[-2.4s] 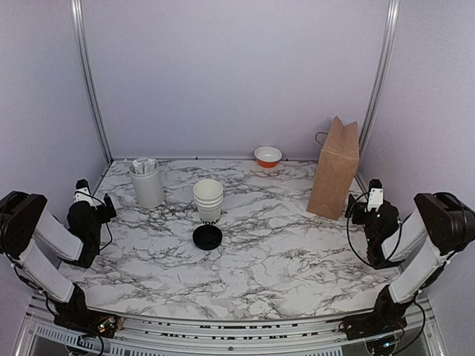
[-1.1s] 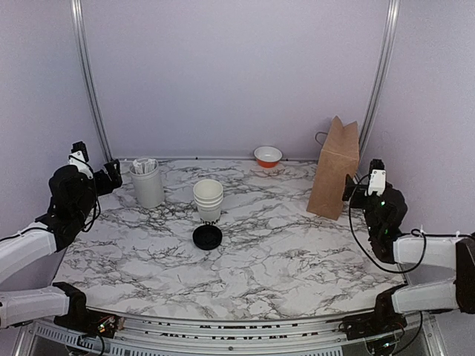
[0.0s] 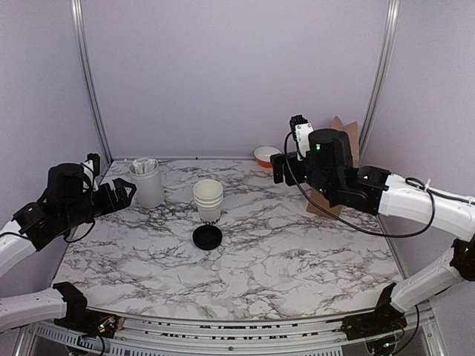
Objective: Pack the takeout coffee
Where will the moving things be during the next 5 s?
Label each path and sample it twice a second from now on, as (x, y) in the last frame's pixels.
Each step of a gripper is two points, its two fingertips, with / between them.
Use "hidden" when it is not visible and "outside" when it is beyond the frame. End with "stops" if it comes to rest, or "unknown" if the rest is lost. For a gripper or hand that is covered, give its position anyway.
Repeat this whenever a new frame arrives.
white paper cup: (209, 200) (209, 200) (209, 200) (208, 199) (206, 195) (206, 183) (210, 168) (245, 197) (248, 220) (245, 237) (247, 240)
robot's left gripper: (110, 196)/(135, 187) (132, 205)/(154, 196) (135, 209)/(156, 200) (136, 210)/(157, 200) (137, 211)/(158, 202) (139, 212)/(161, 203) (141, 212)/(163, 204) (140, 211)/(162, 203) (150, 219)/(174, 214) (178, 228)/(200, 226) (186, 229)/(194, 229)
robot's right gripper: (271, 159)/(305, 153) (218, 169)/(238, 165) (217, 186)/(227, 185) (217, 187)/(221, 187) (219, 182)/(220, 182) (218, 174)/(219, 174) (226, 154)/(226, 154) (262, 177)/(262, 177) (264, 207)/(264, 207) (258, 224)/(259, 224) (259, 222)/(269, 218)

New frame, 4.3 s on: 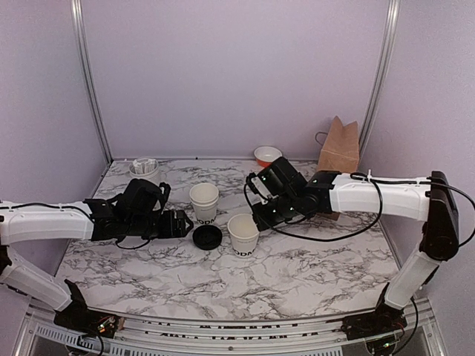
robot's left gripper: (169, 228)/(192, 225) (184, 228)/(197, 228) (191, 230)/(195, 230) (191, 234)/(194, 234) (193, 234)/(194, 234) (193, 234)/(195, 234) (193, 234)/(193, 234) (191, 232)/(197, 232) (192, 235)/(201, 235) (194, 234)/(200, 235) (191, 237)/(198, 238)
robot's right gripper: (256, 219)/(256, 218) (258, 228)/(266, 225) (264, 212)/(274, 209) stops

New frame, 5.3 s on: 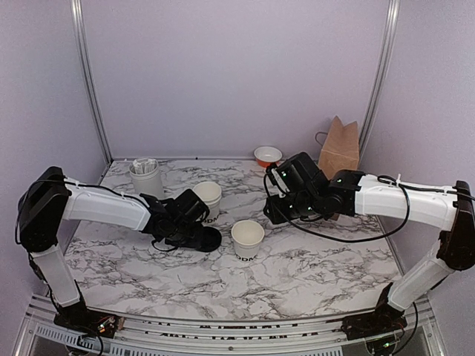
black cup lid: (207, 238) (197, 243) (193, 244) (191, 245) (189, 245) (189, 245) (190, 242) (190, 236) (188, 233) (185, 229) (182, 230)
black cup lid: (207, 240) (197, 245) (193, 246) (191, 247) (189, 247) (189, 247) (190, 244) (190, 238) (188, 236) (184, 231) (182, 232)
robot's left gripper: (191, 240)/(198, 241) (180, 245)/(187, 245) (178, 242)/(186, 243) (176, 241)/(184, 242) (174, 236)/(184, 236) (172, 241)/(181, 241) (176, 242)/(178, 242) (175, 234)/(177, 234) (174, 233)/(176, 233) (169, 230)/(170, 230) (167, 230)/(169, 230)
robot's right gripper: (265, 211)/(276, 208) (265, 211)/(276, 209) (264, 213)/(275, 211) (264, 214)/(275, 211) (264, 214)/(275, 211) (264, 214)/(274, 212) (263, 215)/(274, 212) (263, 215)/(274, 212) (236, 207)/(247, 205) (195, 228)/(205, 227) (187, 227)/(197, 227)

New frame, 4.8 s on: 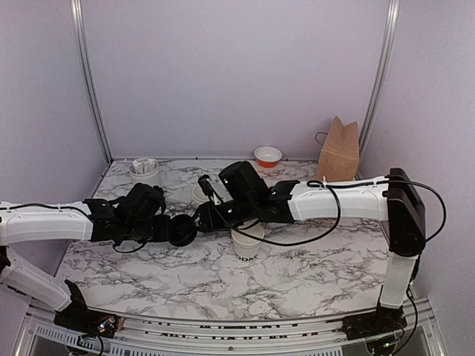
black cup lid: (183, 230) (182, 230) (180, 231) (175, 228) (181, 213) (197, 198) (224, 191) (244, 189) (248, 183) (246, 180) (240, 181)
black cup lid: (182, 232) (181, 232) (179, 234) (173, 237) stops
robot's left gripper: (168, 230)/(169, 230) (167, 230)/(169, 230) (165, 231)/(168, 231) (159, 229)/(170, 229) (158, 207)/(170, 205) (164, 195)/(174, 191) (175, 194)/(184, 187) (184, 197)/(192, 190) (189, 195)/(195, 185) (184, 191)/(188, 179) (183, 191)/(186, 178)
robot's right gripper: (189, 225)/(199, 225) (184, 227)/(193, 227) (184, 227)/(190, 228) (184, 223)/(185, 223) (190, 209)/(192, 209) (208, 189)/(209, 189) (237, 185)/(239, 184) (258, 183)/(260, 182) (261, 179)/(262, 178) (258, 174)/(260, 173) (254, 178)/(256, 176)

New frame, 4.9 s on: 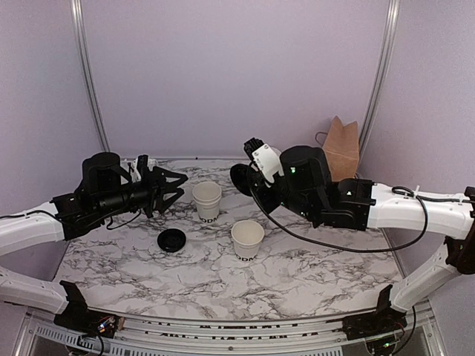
black cup lid: (243, 179) (230, 188) (214, 194) (210, 192) (210, 191) (210, 191) (210, 189) (211, 187) (212, 182) (218, 177) (230, 181)
robot's left gripper: (183, 191)/(186, 178) (190, 190)/(192, 176) (204, 192)/(205, 175) (208, 192)/(210, 176) (209, 189)/(210, 181) (210, 183)/(210, 180) (209, 181)/(209, 178) (210, 176)/(210, 174) (210, 175)/(210, 172) (213, 169)/(213, 166) (226, 172)/(227, 169)
robot's right gripper: (254, 177)/(256, 176) (241, 186)/(243, 184) (227, 198)/(229, 197) (220, 198)/(222, 197) (218, 197)/(219, 195) (216, 197)/(219, 194) (213, 205)/(222, 193) (214, 209)/(233, 187) (213, 217)/(239, 188) (221, 223)/(249, 193) (249, 200)/(278, 178)

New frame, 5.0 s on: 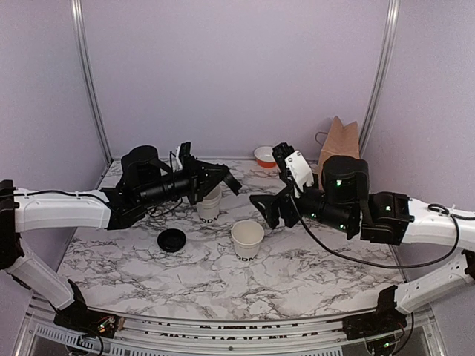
black cup lid: (231, 182) (241, 186) (247, 191) (249, 191) (252, 192) (258, 205) (260, 216) (260, 223) stops
robot's left gripper: (227, 172)/(228, 170) (241, 181)/(241, 179) (245, 185)/(245, 183) (246, 185)/(247, 183) (248, 186)/(248, 184) (258, 198)/(259, 197) (257, 212)/(257, 211) (258, 218)/(258, 216) (258, 218)/(259, 216) (256, 220)/(256, 218) (255, 219)/(255, 218)
robot's right gripper: (252, 197)/(280, 176) (274, 184)/(296, 177) (275, 191)/(295, 185) (274, 195)/(295, 190) (274, 197)/(296, 194) (274, 201)/(296, 201) (275, 206)/(293, 211) (272, 212)/(286, 217) stops

